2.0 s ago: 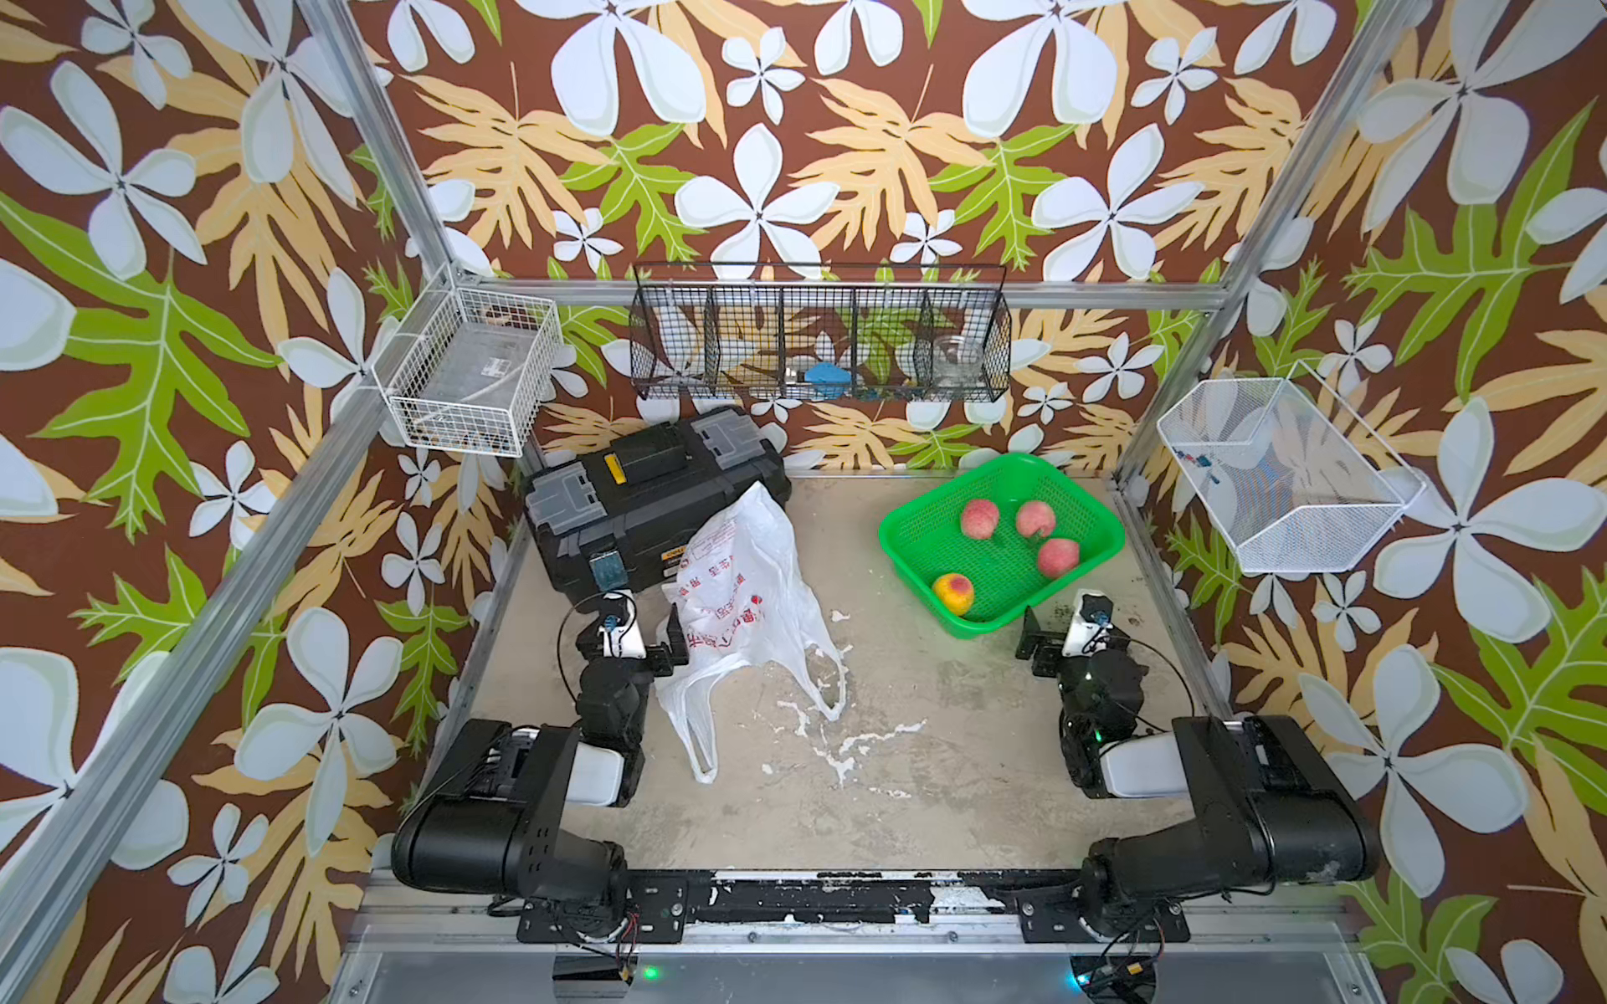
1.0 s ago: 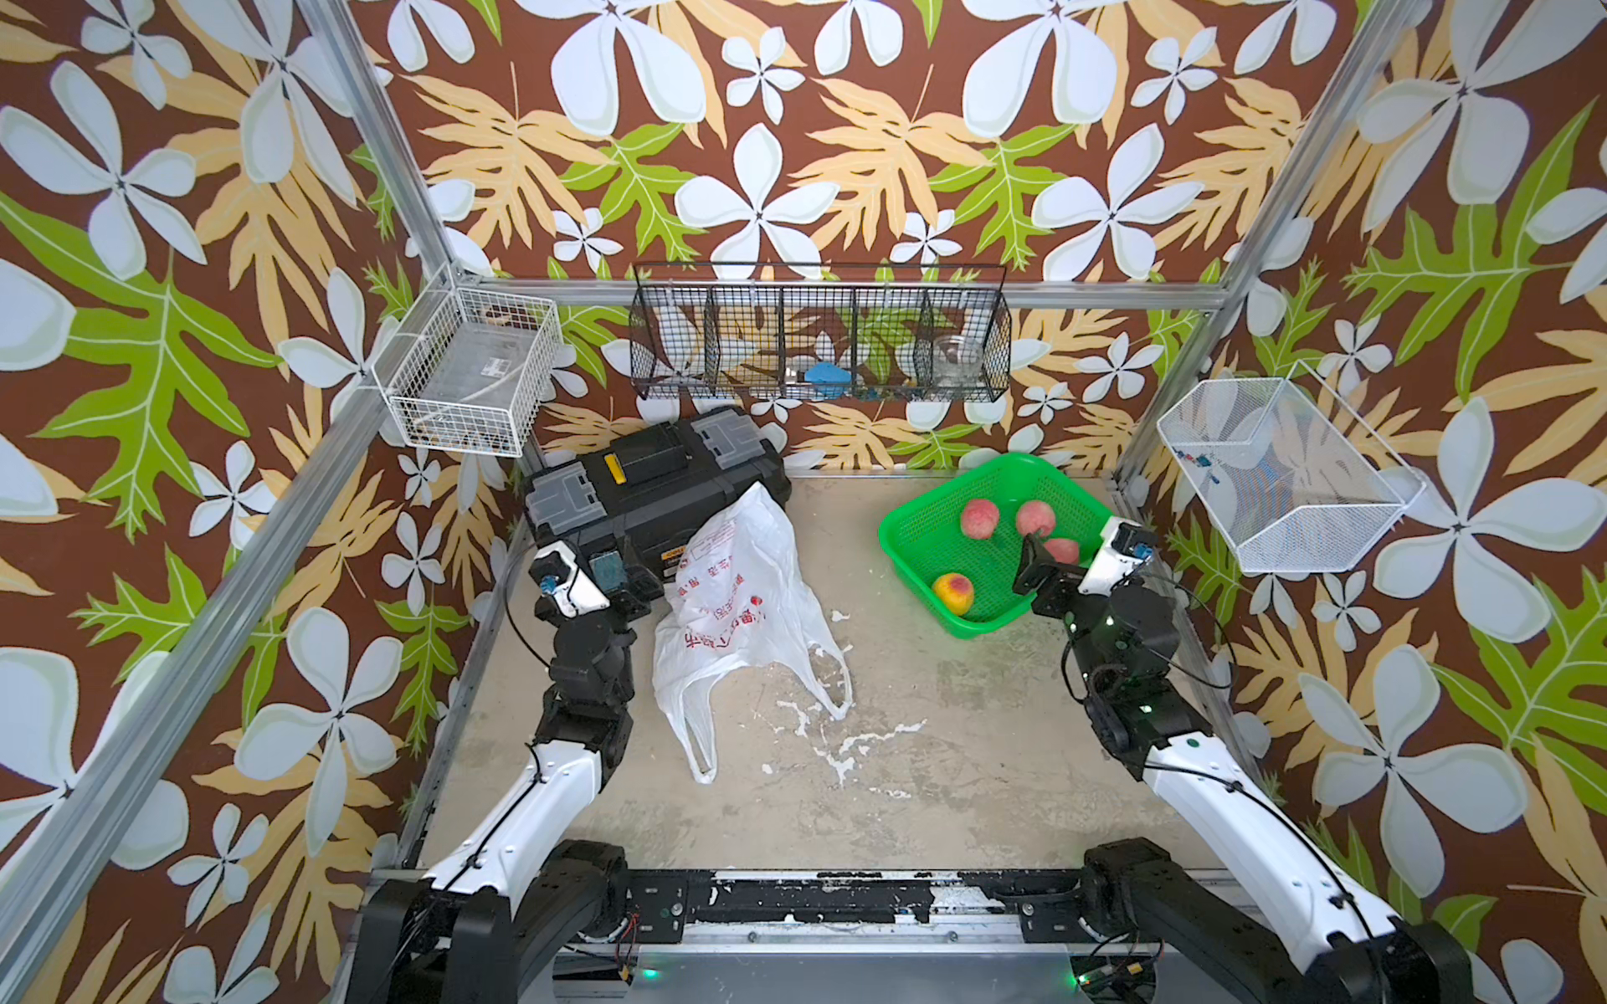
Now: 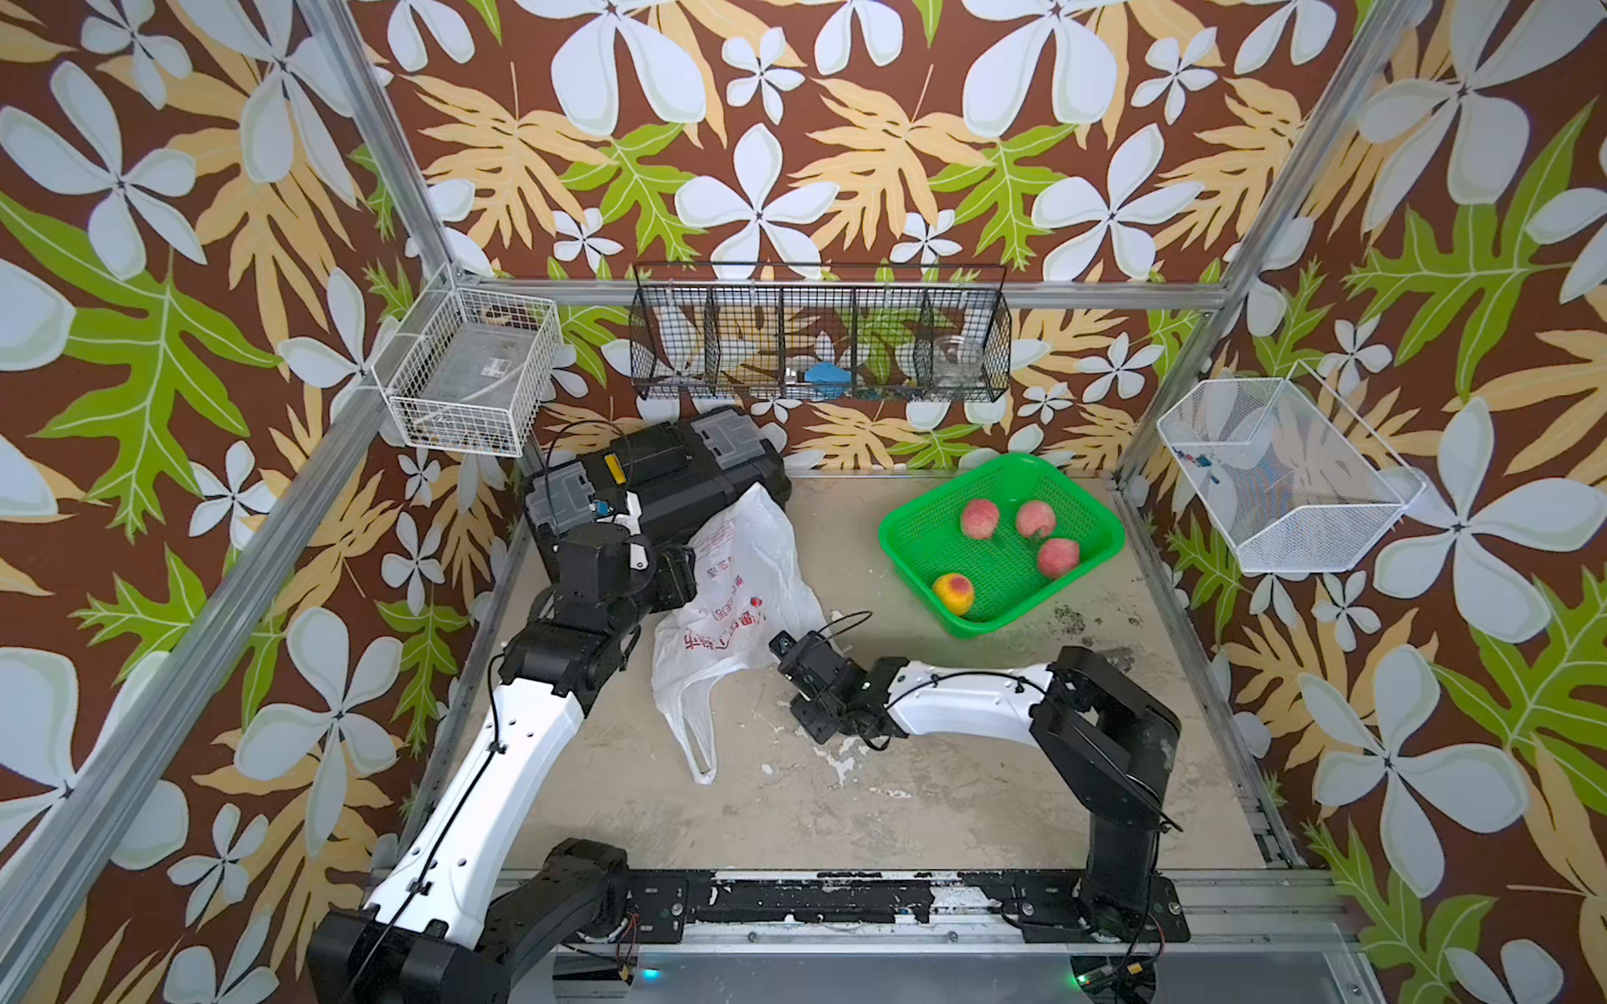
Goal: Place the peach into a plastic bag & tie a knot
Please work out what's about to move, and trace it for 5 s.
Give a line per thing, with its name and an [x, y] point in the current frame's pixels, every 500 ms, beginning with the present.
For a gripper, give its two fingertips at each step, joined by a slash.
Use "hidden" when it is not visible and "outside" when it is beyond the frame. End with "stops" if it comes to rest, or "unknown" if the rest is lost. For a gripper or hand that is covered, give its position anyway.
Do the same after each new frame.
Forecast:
white plastic bag: [743, 612] [762, 620] [781, 627] [799, 648] [791, 674] [781, 666] [783, 656] [781, 665] [778, 670] [774, 688] [790, 683]
yellow-red peach: [952, 592] hidden hidden [952, 592] [952, 592] [952, 592] [951, 594] [945, 599] [908, 589] [819, 676] [830, 631]
robot's left gripper: [652, 563]/[693, 554] [648, 597]/[702, 587] [706, 651]/[769, 654] [756, 574]/[810, 606] [825, 561]/[842, 580] [809, 518]/[810, 518] [798, 527]/[799, 527] [805, 536]/[806, 536] [801, 539]/[802, 539] [804, 563]/[805, 563] [826, 564]/[826, 564]
robot's right gripper: [805, 705]/[823, 687] [829, 640]/[830, 640] [844, 588]/[844, 589] [823, 567]/[823, 568] [821, 580]/[821, 581] [924, 499]/[934, 510] [949, 562]/[996, 577] [930, 594]/[967, 601] [901, 603]/[913, 602] [801, 679]/[815, 676] [831, 619]/[851, 625]

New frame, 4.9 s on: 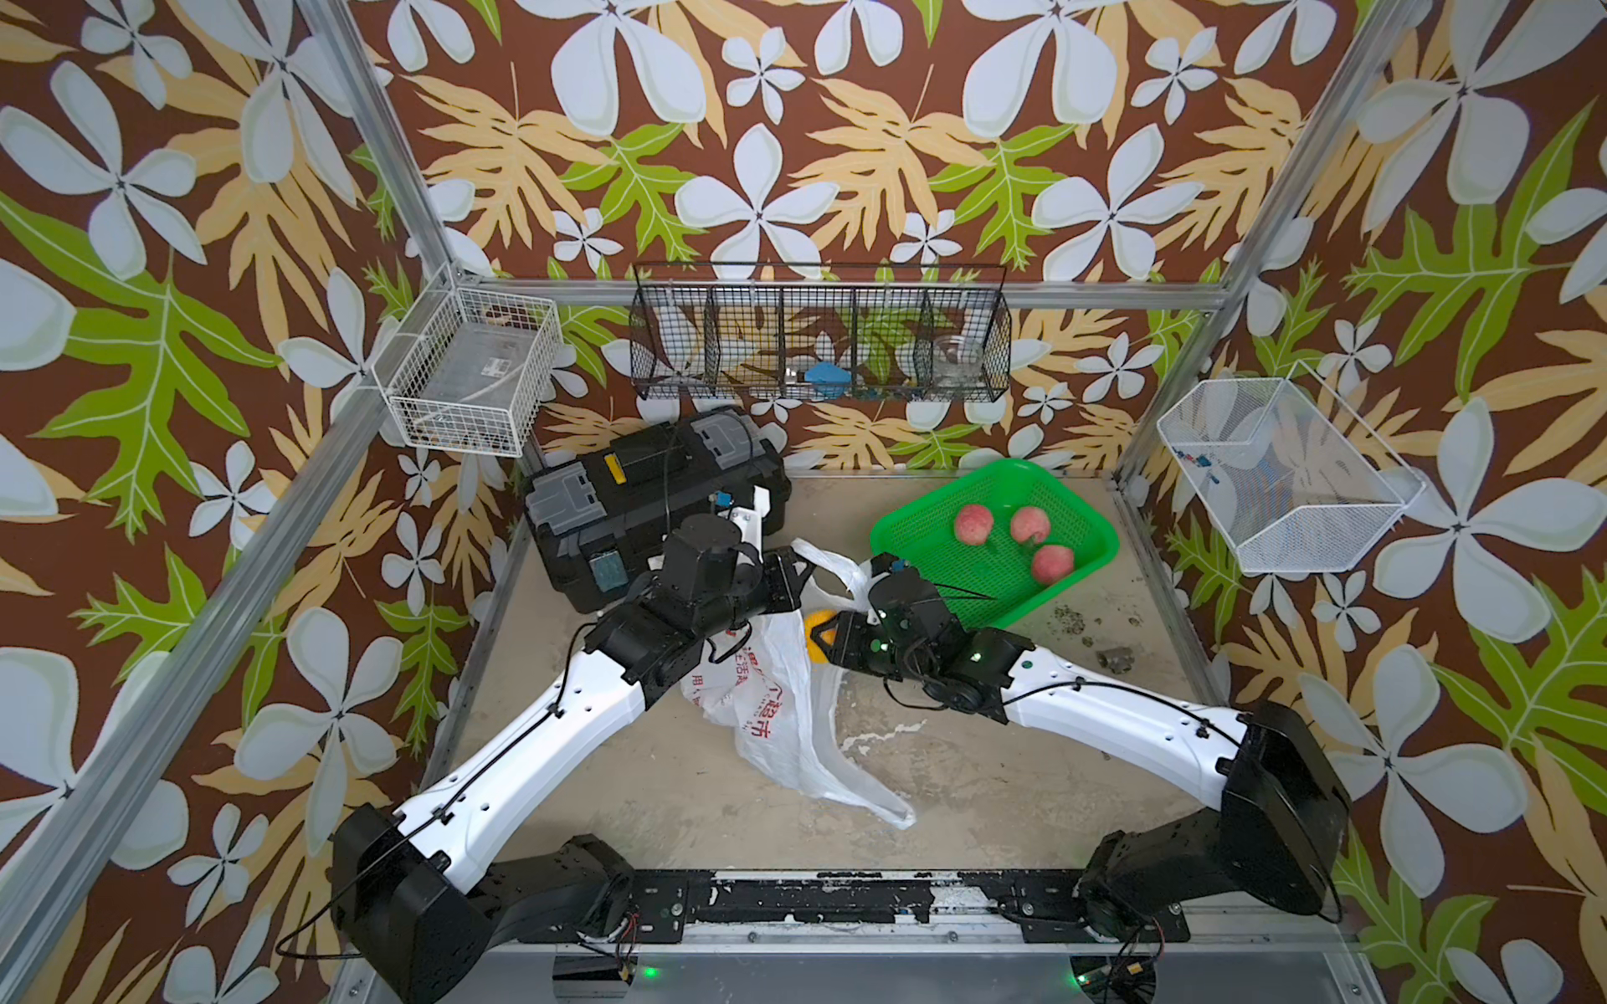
white plastic bag: [781, 693] [851, 617] [859, 647] stops
yellow-red peach: [824, 635] [869, 602] [821, 645] hidden hidden hidden hidden hidden hidden hidden hidden
pink peach: [972, 522] [972, 522] [972, 522] hidden hidden [946, 545] [891, 594] [837, 631] hidden hidden hidden
robot's left gripper: [815, 563]/[816, 563] [842, 573]/[843, 572] [818, 611]/[818, 611] [814, 606]/[815, 606] [821, 609]/[822, 609] [822, 611]/[822, 611] [820, 604]/[821, 604] [823, 606]/[824, 606] [812, 600]/[812, 600] [815, 611]/[816, 611] [816, 614]/[817, 614]
robot's right gripper: [814, 633]/[834, 639] [864, 594]/[886, 595] [820, 624]/[862, 616] [944, 535]/[999, 548] [959, 510]/[1005, 523] [965, 517]/[989, 524] [894, 557]/[923, 557] [812, 634]/[838, 631] [833, 589]/[879, 584] [990, 495]/[1045, 509] [1011, 510]/[1056, 522]

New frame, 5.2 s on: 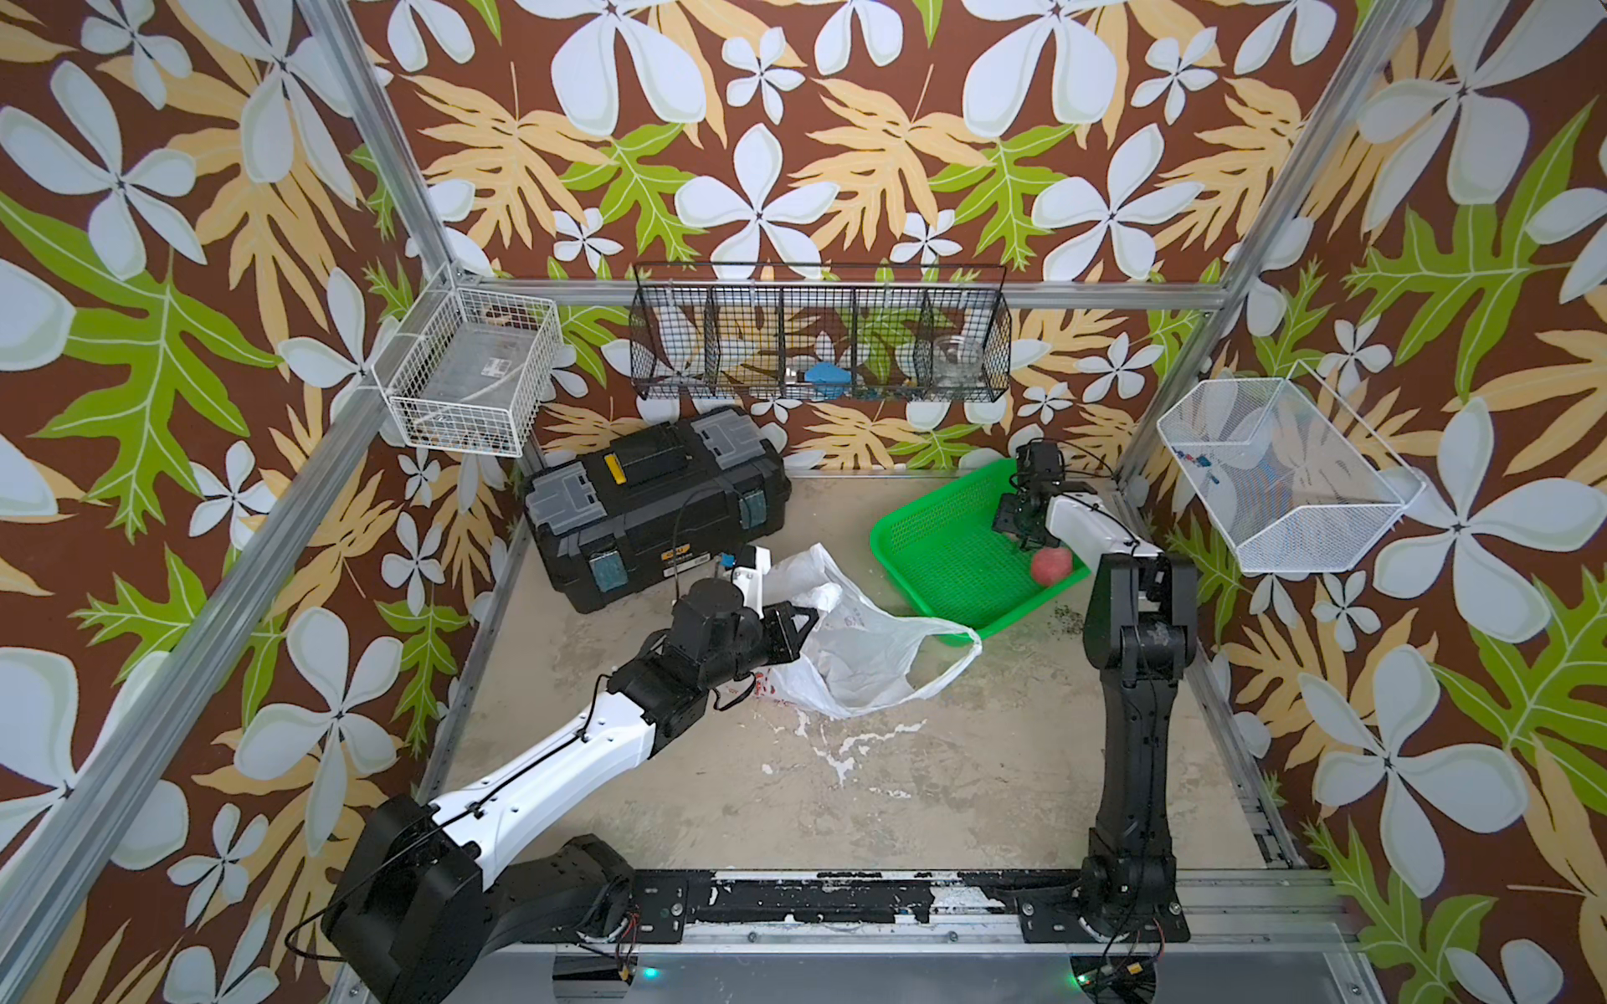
pink peach: [1029, 525] [973, 551] [839, 625] [815, 631] [813, 639] [813, 643] [813, 643] [813, 640] stops
pink peach: [1052, 562] [1052, 562] [1052, 562] [1052, 562] [1052, 562] [1051, 562] [1045, 561] [992, 566] [880, 605] [826, 648] hidden
robot's left gripper: [816, 615]/[816, 615] [819, 602]/[819, 602] [815, 602]/[816, 602] [808, 601]/[809, 601] [808, 605]/[809, 605] [809, 616]/[810, 616] [808, 618]/[808, 618] [809, 610]/[809, 610] [811, 601]/[812, 601] [815, 592]/[816, 592] [808, 583]/[809, 582]
robot's right gripper: [1007, 520]/[1043, 530] [974, 505]/[1005, 512] [830, 637]/[855, 627] [792, 634]/[833, 623] [929, 542]/[977, 545] [1012, 521]/[1066, 531] [1038, 551]/[1065, 555] [999, 533]/[1023, 538] [861, 622]/[879, 618] [838, 610]/[882, 600] [949, 655]/[1005, 658]

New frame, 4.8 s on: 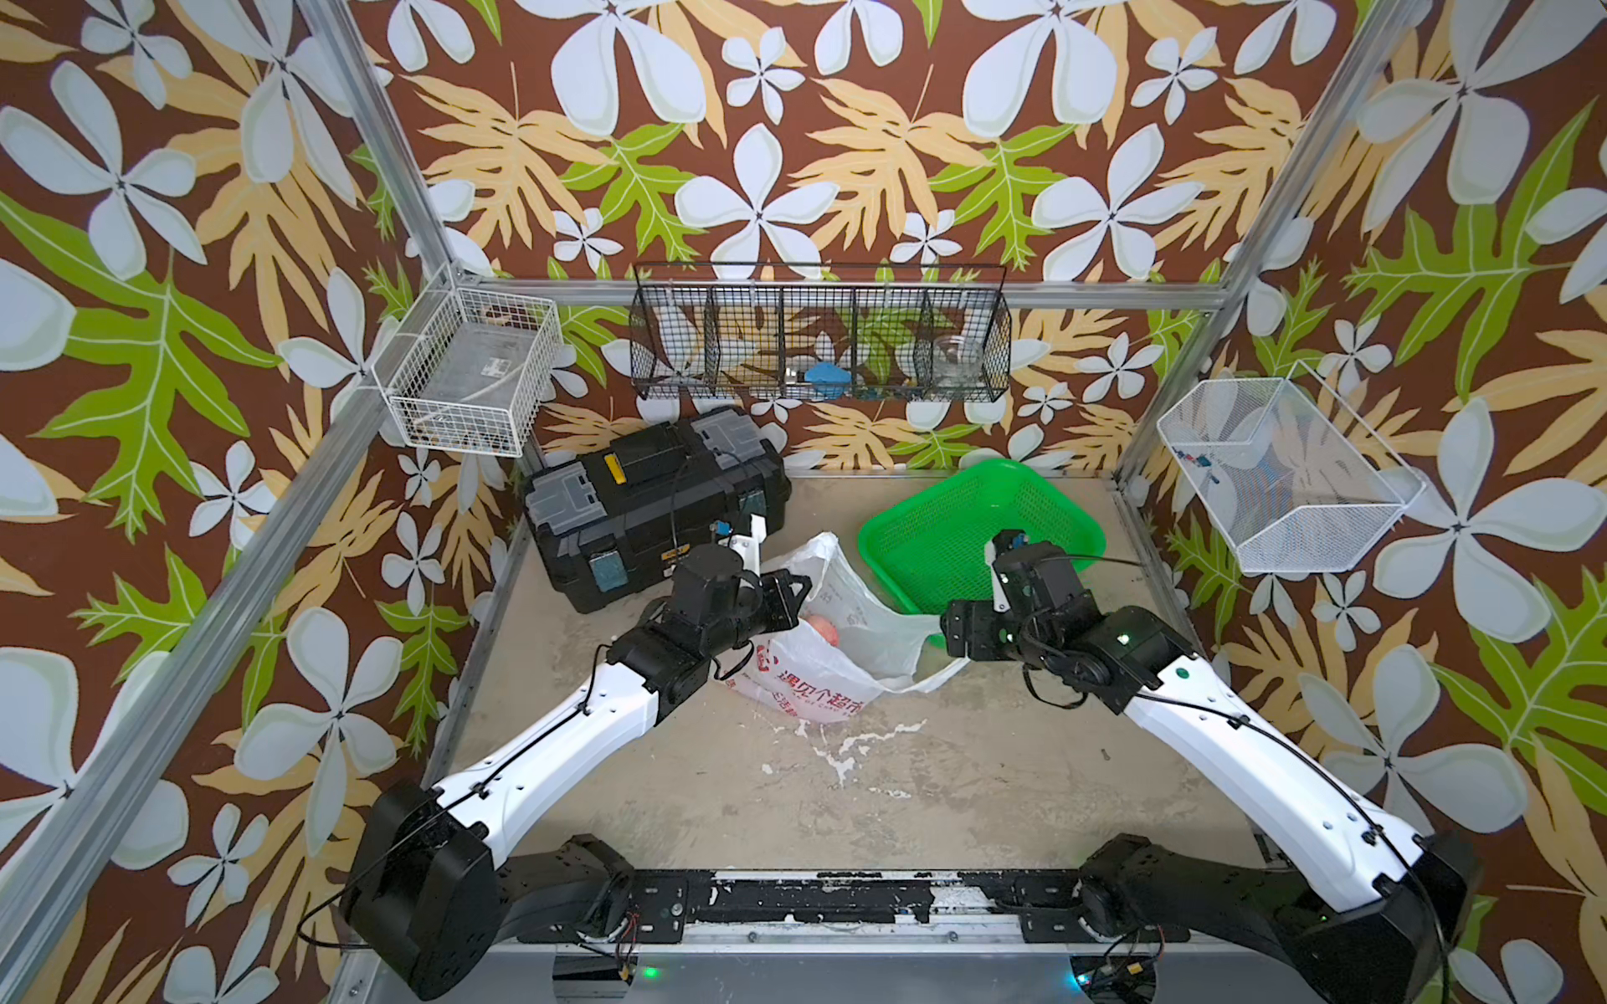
white plastic bag: [836, 640] [836, 633] [864, 633] [867, 631] [876, 639] [876, 649] stops
pink peach: [819, 630] [819, 630] [874, 640] [864, 658] hidden hidden hidden hidden hidden hidden hidden
robot's left gripper: [809, 583]/[810, 583] [805, 584]/[805, 584] [798, 607]/[798, 607] [824, 587]/[825, 587] [823, 611]/[823, 611] [831, 587]/[832, 587] [835, 594]/[835, 594] [839, 601]/[839, 601] [842, 610]/[843, 610] [814, 591]/[848, 604] [833, 574]/[863, 608]
robot's right gripper: [941, 622]/[1002, 622] [946, 629]/[961, 631] [952, 547]/[953, 546] [950, 514]/[951, 514] [932, 563]/[939, 563] [891, 544]/[928, 522] [832, 553]/[858, 531] [820, 555]/[842, 534] [821, 533]/[830, 525] [832, 536]/[833, 535] [821, 548]/[822, 547]

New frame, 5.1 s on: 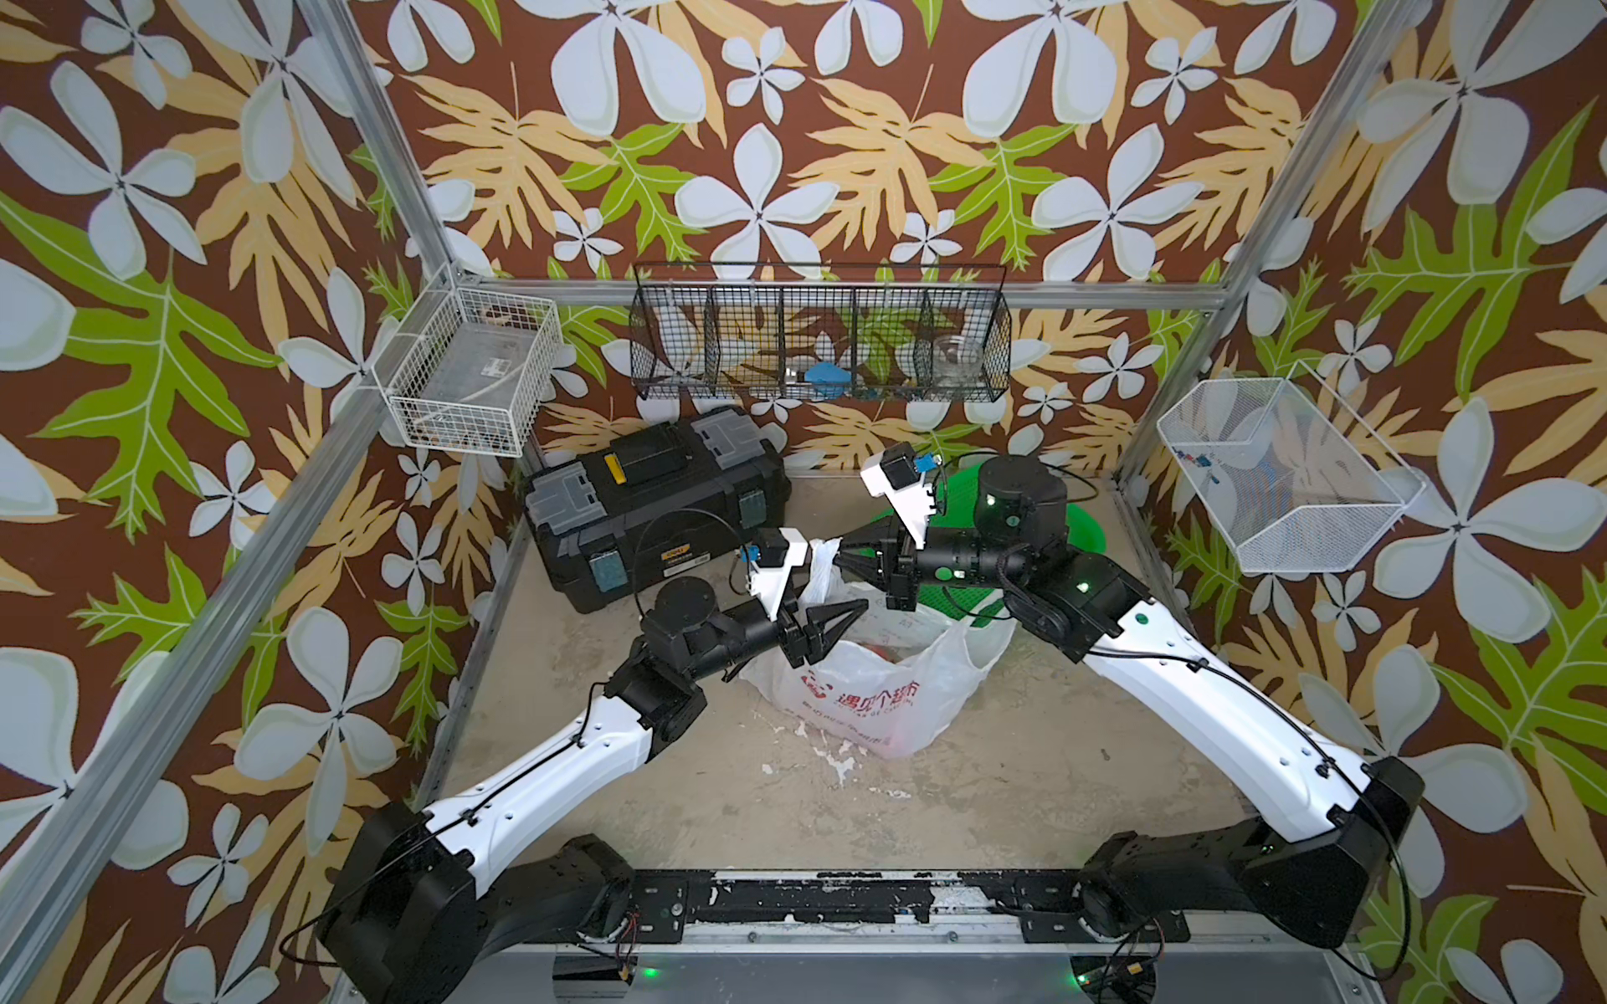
white plastic bag: [884, 658] [882, 658] [880, 658] [874, 660] [869, 660] [869, 662] [850, 651] [834, 651] stops
robot's left gripper: [841, 571]/[866, 603] [863, 592]/[863, 593] [835, 568]/[835, 568] [834, 573]/[835, 573] [834, 576]/[835, 577] [836, 579]/[836, 579] [817, 580]/[817, 580] [798, 601]/[798, 601] [800, 577]/[801, 577] [811, 578]/[811, 578] [821, 589]/[822, 589]
robot's right gripper: [820, 552]/[821, 550] [827, 544]/[827, 543] [931, 514]/[974, 502] [950, 572]/[1012, 576] [954, 590]/[1019, 587] [933, 572]/[992, 567] [914, 548]/[915, 547] [845, 573]/[847, 571] [884, 567]/[913, 545] [928, 618]/[969, 595] [902, 590]/[935, 561]

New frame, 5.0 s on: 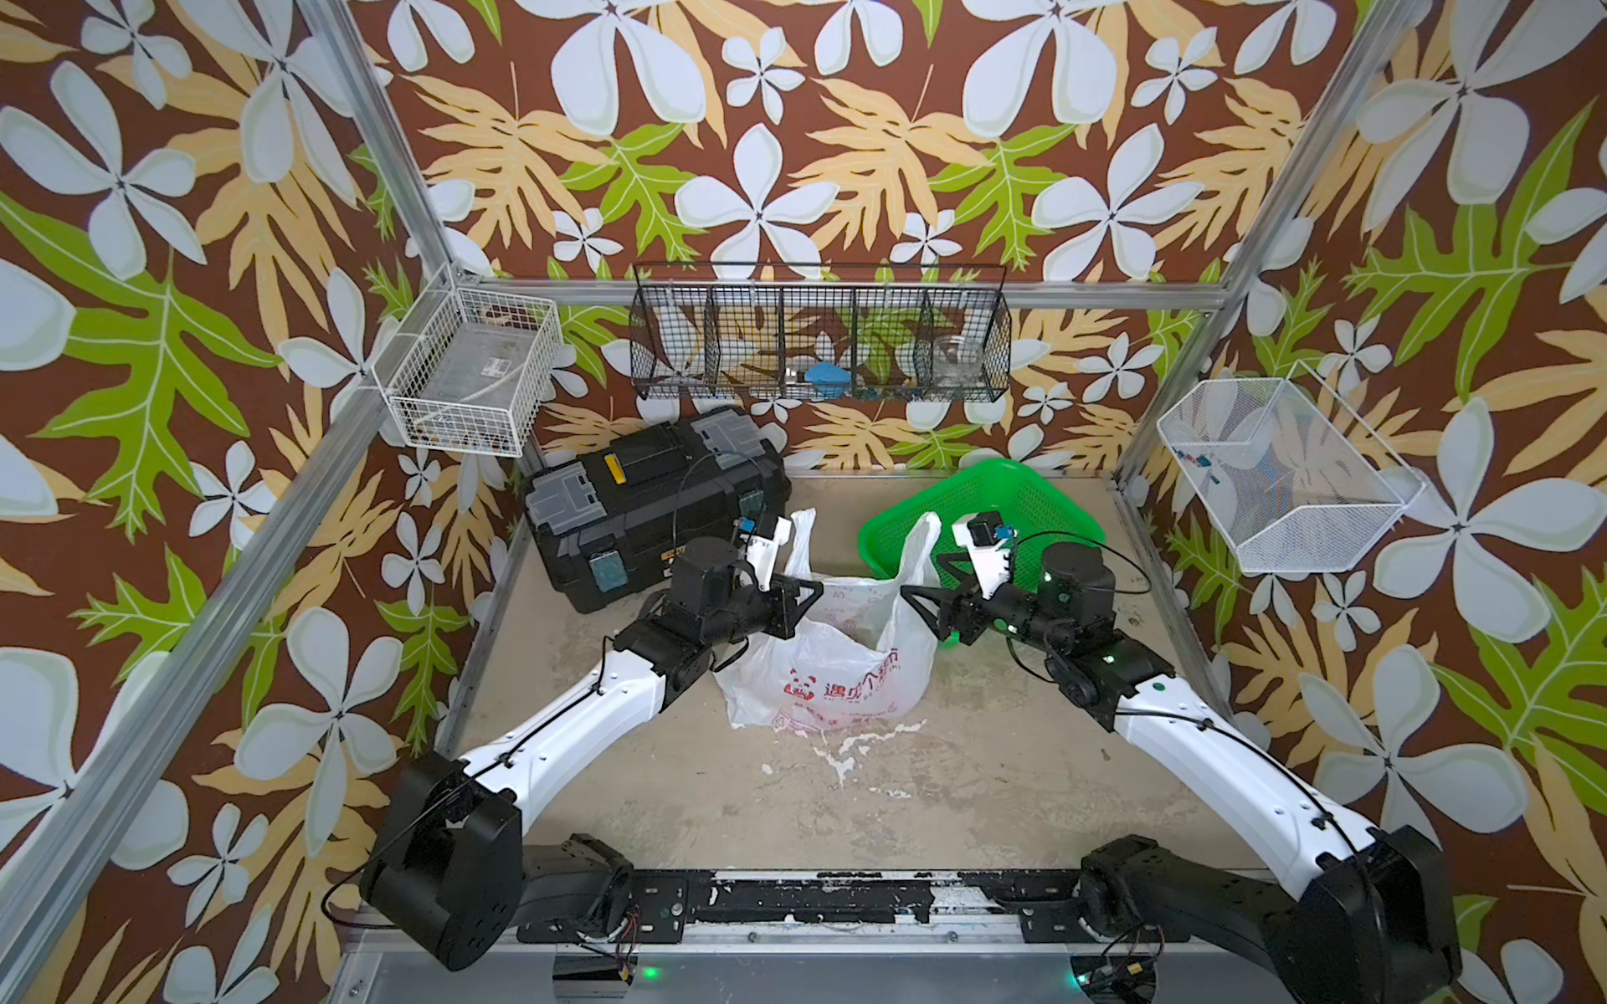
robot's left gripper: [821, 589]/[822, 589] [821, 590]/[822, 590] [820, 589]/[821, 589] [823, 578]/[824, 579] [847, 590]/[848, 590] [827, 617]/[839, 628] [821, 590]/[842, 613] [830, 592]/[848, 609] [842, 607]/[843, 609] stops
robot's right gripper: [902, 590]/[935, 561] [897, 581]/[924, 558] [896, 576]/[920, 557] [908, 569]/[909, 568] [859, 593]/[860, 592] [847, 601]/[848, 599] [834, 605]/[835, 604] [839, 609]/[840, 608] [836, 620]/[842, 609] [836, 548]/[870, 529] [810, 547]/[836, 541]

